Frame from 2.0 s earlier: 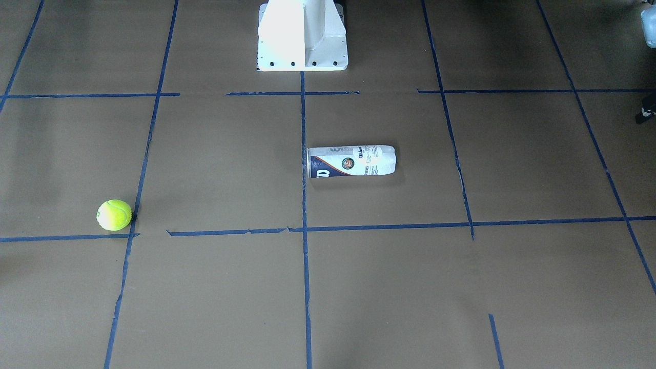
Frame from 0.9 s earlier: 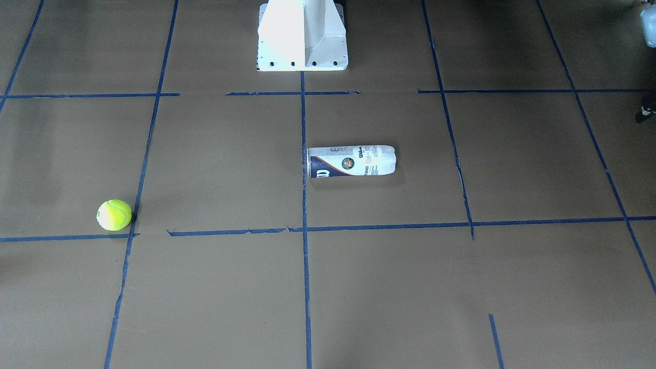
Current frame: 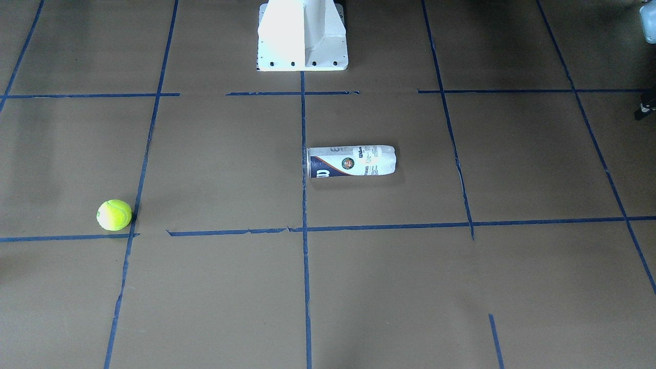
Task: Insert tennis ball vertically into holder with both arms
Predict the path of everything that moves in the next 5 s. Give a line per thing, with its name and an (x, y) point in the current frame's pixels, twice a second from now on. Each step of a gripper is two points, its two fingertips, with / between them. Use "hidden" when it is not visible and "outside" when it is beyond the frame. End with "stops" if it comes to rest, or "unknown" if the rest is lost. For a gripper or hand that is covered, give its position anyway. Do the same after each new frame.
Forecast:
robot's left gripper: outside/(637, 117) outside/(618, 128) (572, 168)/(534, 142) (449, 168)/(420, 139) (369, 157)/(350, 129) (329, 166)/(318, 137) (316, 163)/(312, 135) (314, 164)/(313, 138) (318, 167)/(316, 141) (321, 169)/(318, 144) (319, 176)/(316, 151)

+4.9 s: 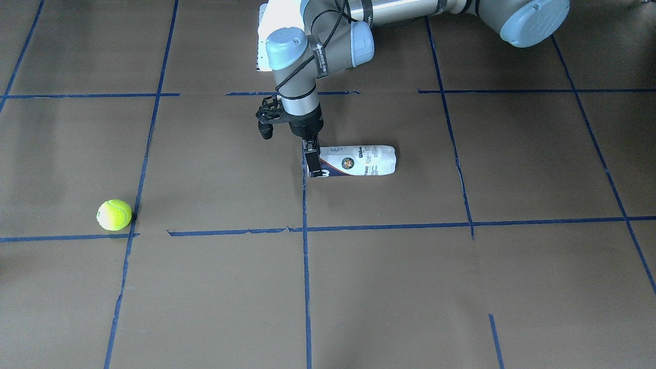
white tennis ball can: (352, 161) (347, 162) (343, 162) (332, 162) (301, 157) (276, 148) (274, 131) (283, 135) (292, 138) (300, 141) (299, 140)
robot's left gripper: (319, 175)/(316, 150) (322, 179)/(320, 156) (325, 181)/(322, 160) (308, 183)/(304, 166) (280, 182)/(269, 164) (262, 165)/(242, 143) (271, 140)/(247, 118) (293, 146)/(268, 124) (305, 149)/(280, 128) stops
robot's right gripper: outside outside outside outside outside outside (11, 164)/outside (28, 168)/outside (75, 185)/(28, 201) (103, 188)/(58, 203) (119, 199)/(75, 213)

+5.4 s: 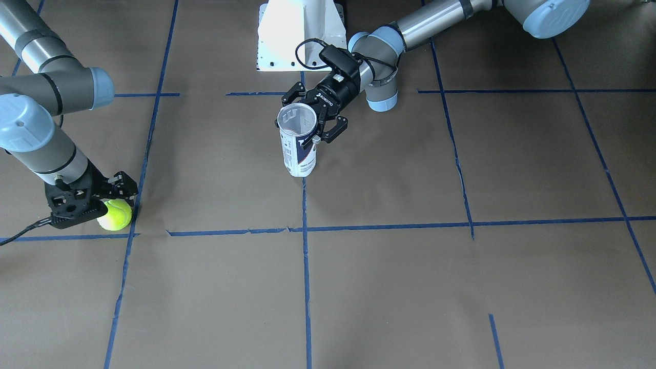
yellow tennis ball: (114, 214) (121, 214) (129, 213) (198, 161) (271, 106) (283, 100) (291, 97) hidden hidden hidden hidden
robot's right gripper: (132, 205)/(91, 218) (140, 210)/(103, 222) (147, 213)/(118, 223) (217, 167)/(187, 176) (292, 106)/(263, 116) (314, 92)/(286, 103) (314, 96)/(286, 106) (318, 95)/(283, 108) (309, 101)/(270, 114) (212, 157)/(171, 165) (60, 205)/(8, 210)

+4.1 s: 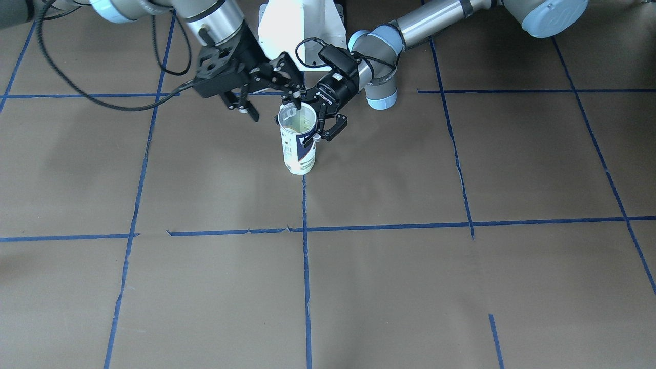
yellow tennis ball: hidden hidden hidden hidden hidden hidden hidden hidden hidden (87, 172) (176, 138)
robot's right gripper: (300, 108)/(261, 120) (188, 167)/(146, 174) (39, 212)/outside outside outside outside outside outside outside (132, 158)/(96, 163) (262, 86)/(232, 92)

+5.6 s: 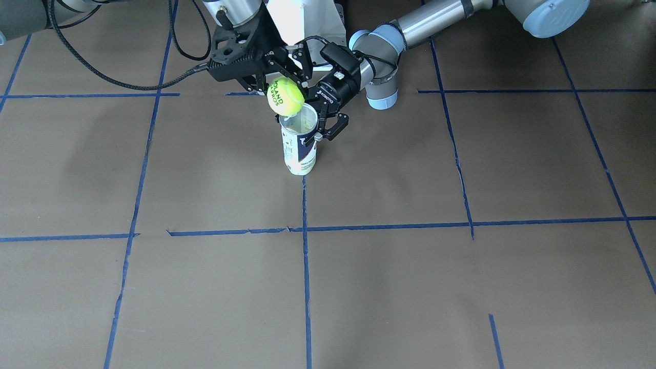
yellow tennis ball: (286, 96) (291, 107) (295, 117) (296, 126) (297, 136) stops
robot's left gripper: (302, 144)/(277, 122) (301, 143)/(275, 121) (301, 143)/(275, 121) (302, 143)/(275, 120) (300, 133)/(270, 106) (295, 112)/(263, 82) (322, 123)/(283, 91) (390, 186)/(344, 161) (468, 222)/(425, 203) (545, 242)/(499, 231) (636, 225)/(592, 220)
robot's right gripper: (306, 96)/(278, 101) (313, 107)/(284, 112) (323, 102)/(282, 110) (316, 100)/(274, 109) (290, 107)/(247, 116) (261, 124)/(217, 131) (164, 163)/(117, 169) (48, 217)/outside outside outside outside

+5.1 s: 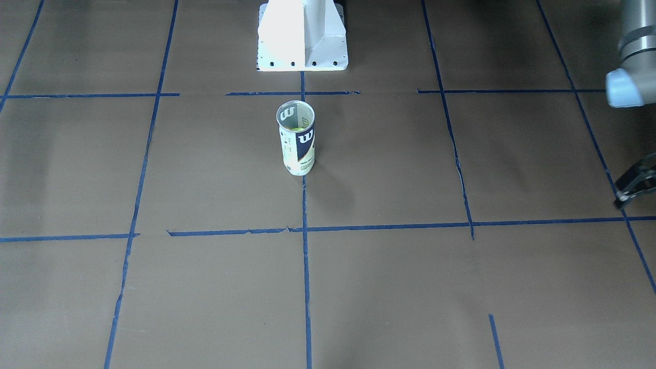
robot's left gripper: outside/(614, 210) outside outside outside outside outside outside outside stops

